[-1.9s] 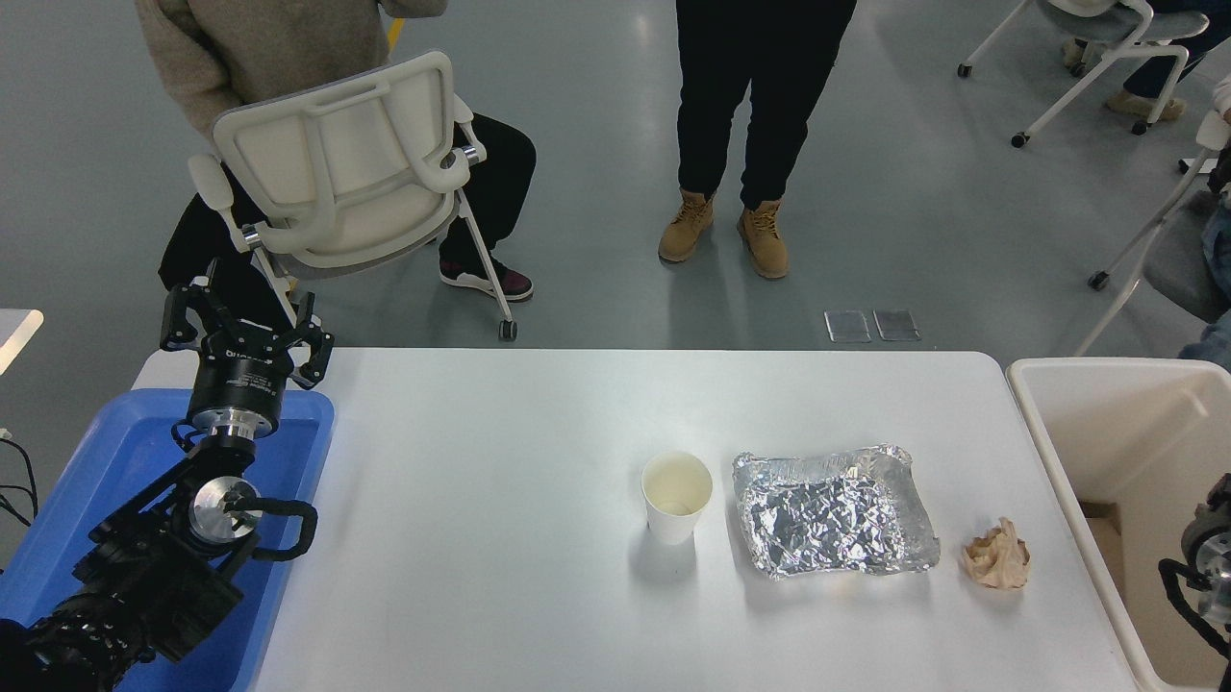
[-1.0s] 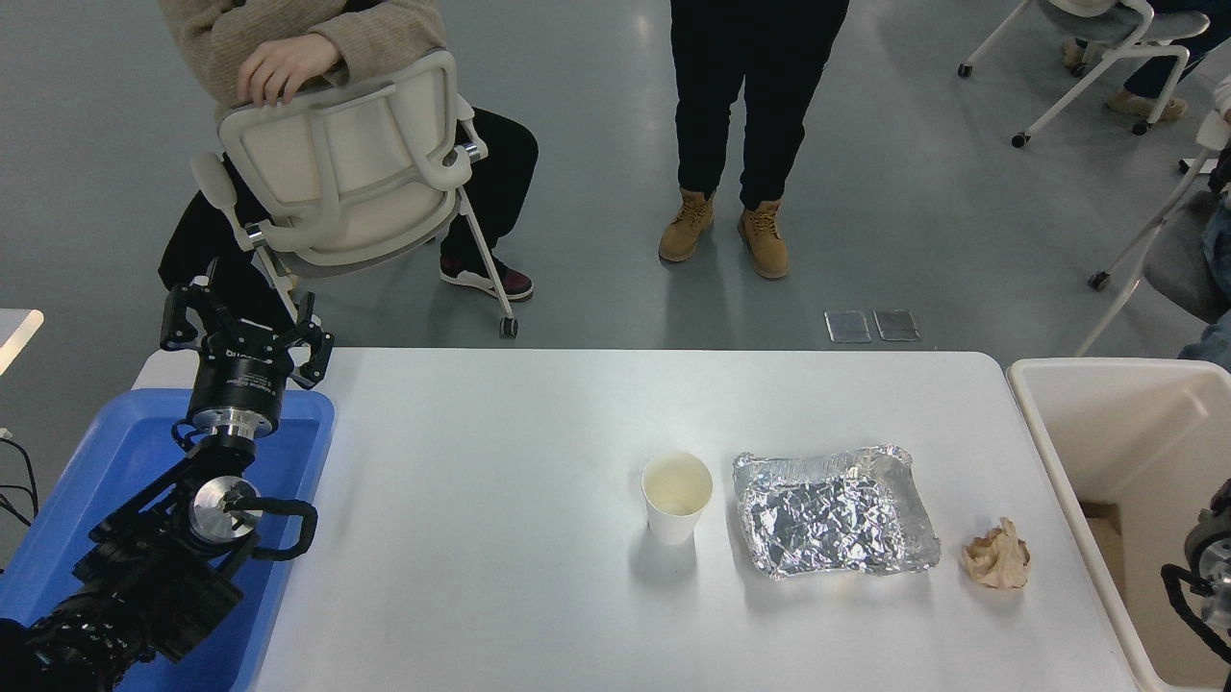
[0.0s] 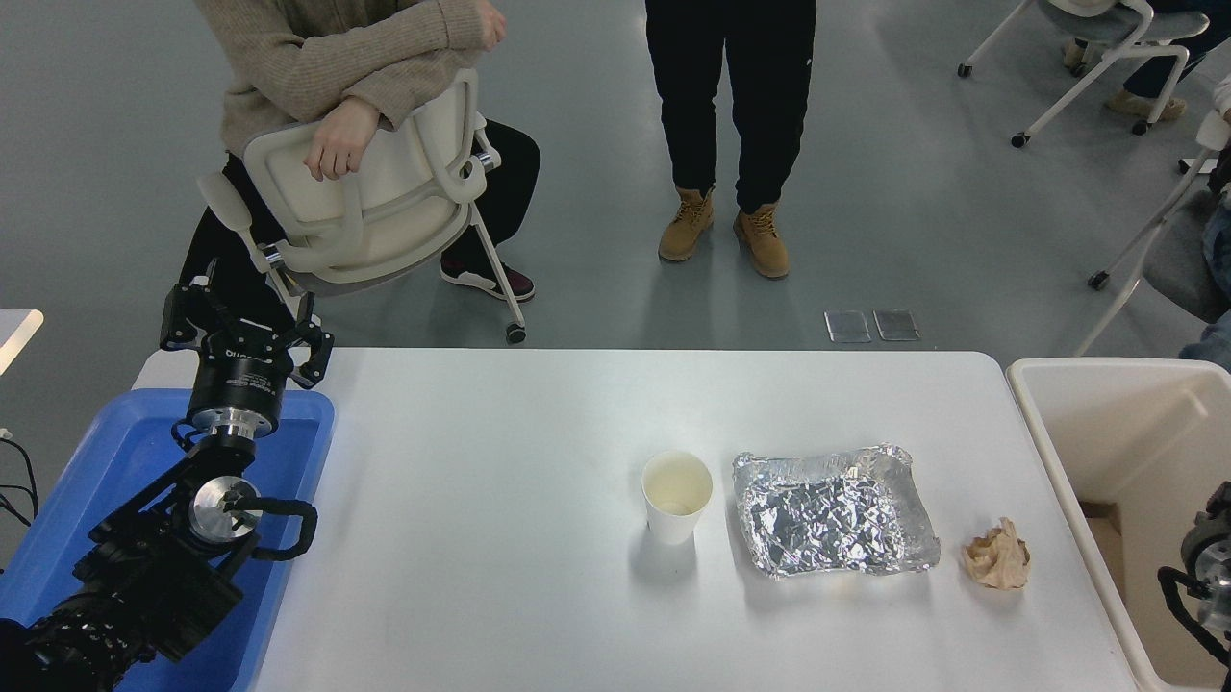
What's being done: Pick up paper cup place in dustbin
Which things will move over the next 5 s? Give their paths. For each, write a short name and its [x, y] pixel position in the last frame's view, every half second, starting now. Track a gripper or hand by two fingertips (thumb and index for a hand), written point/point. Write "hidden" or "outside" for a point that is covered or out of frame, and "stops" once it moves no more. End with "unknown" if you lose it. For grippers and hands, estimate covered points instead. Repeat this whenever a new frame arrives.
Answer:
seated person's hand: [315, 142]/[312, 173] [235, 130]/[236, 163] [139, 123]/[143, 156] [77, 127]/[81, 159] [58, 104]/[68, 135] stops
robot's right gripper: [1204, 525]/[1204, 525] [1205, 517]/[1199, 533] outside/[1229, 486] [1227, 204]/outside [1059, 101]/[1117, 164] [939, 166]/[1021, 213] [901, 199]/[998, 232] [874, 227]/[972, 254] [777, 360]/[865, 375] [710, 444]/[787, 451] [691, 476]/[763, 485]

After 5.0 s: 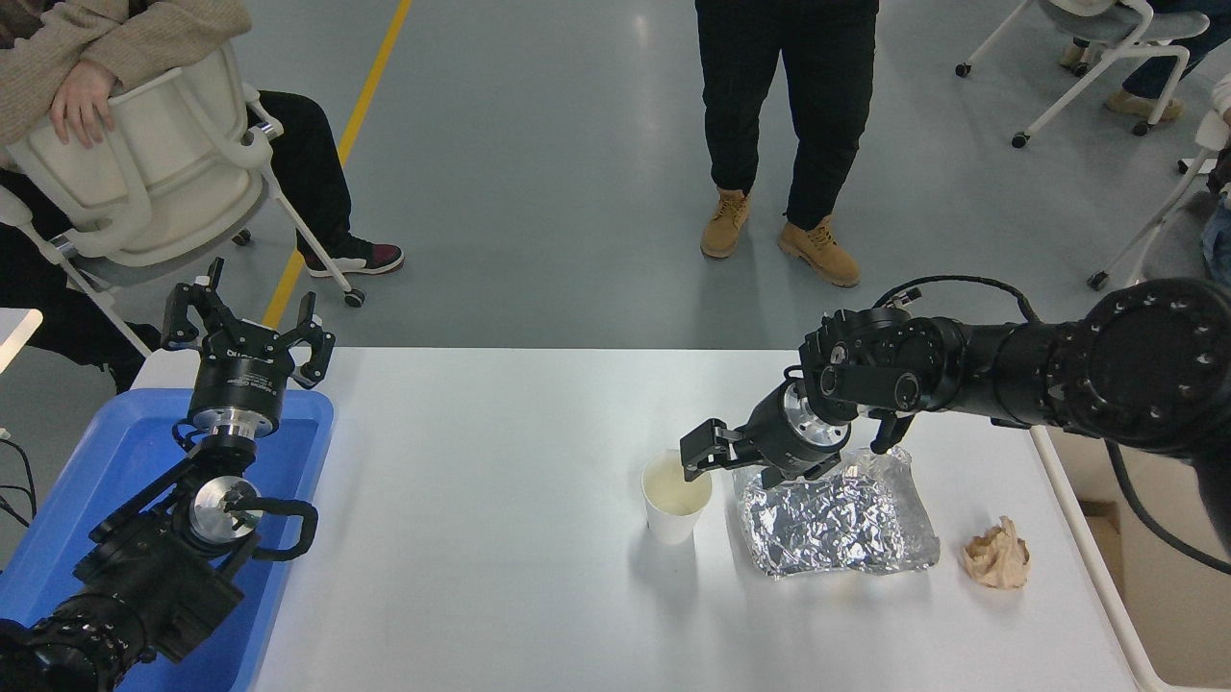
white paper cup: [675, 498] [675, 498] [673, 489] [664, 465] [690, 359] [771, 198] [880, 123] [1031, 122] [1223, 231] hidden [1214, 529]
robot's right gripper: [691, 476]/[763, 485] [704, 484]/[764, 494] [721, 492]/[721, 492] [697, 469]/[697, 469] [722, 353]/[722, 353] [824, 180]/[824, 180] [888, 121]/[888, 121] [1138, 120]/[1138, 120] outside outside outside

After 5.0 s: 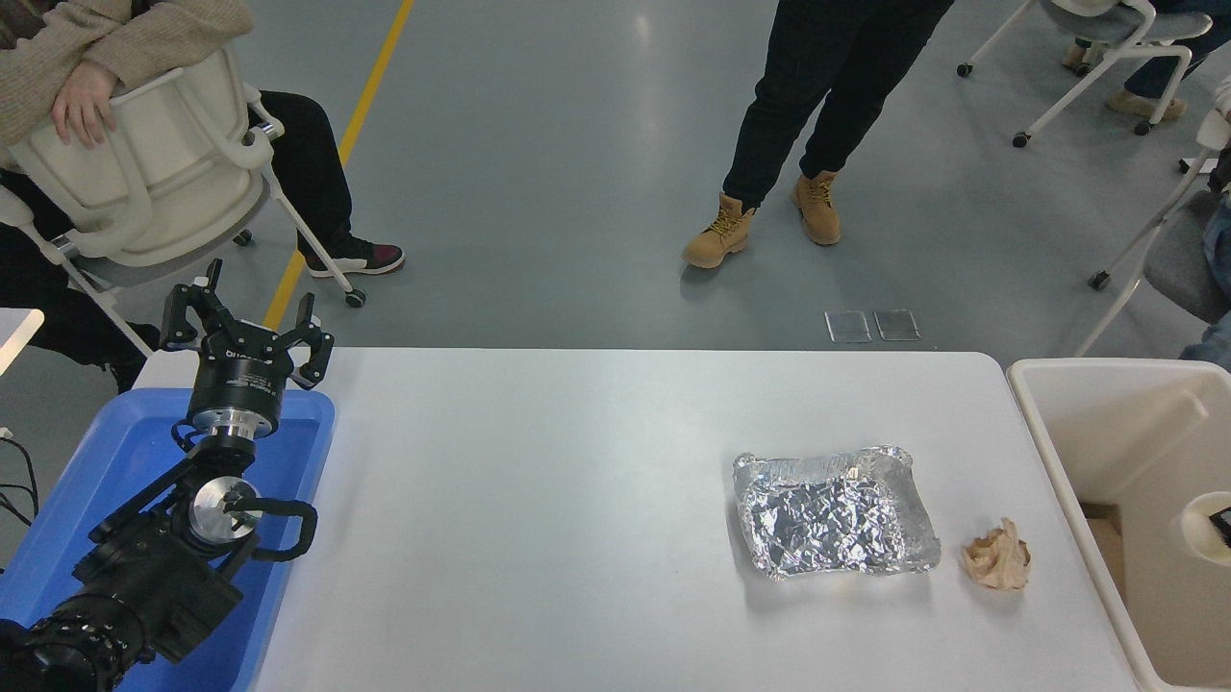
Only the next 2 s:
robot's right gripper: outside [1217, 529]/outside [1223, 447]/outside [1173, 216]/outside [1058, 178]/[1156, 211]

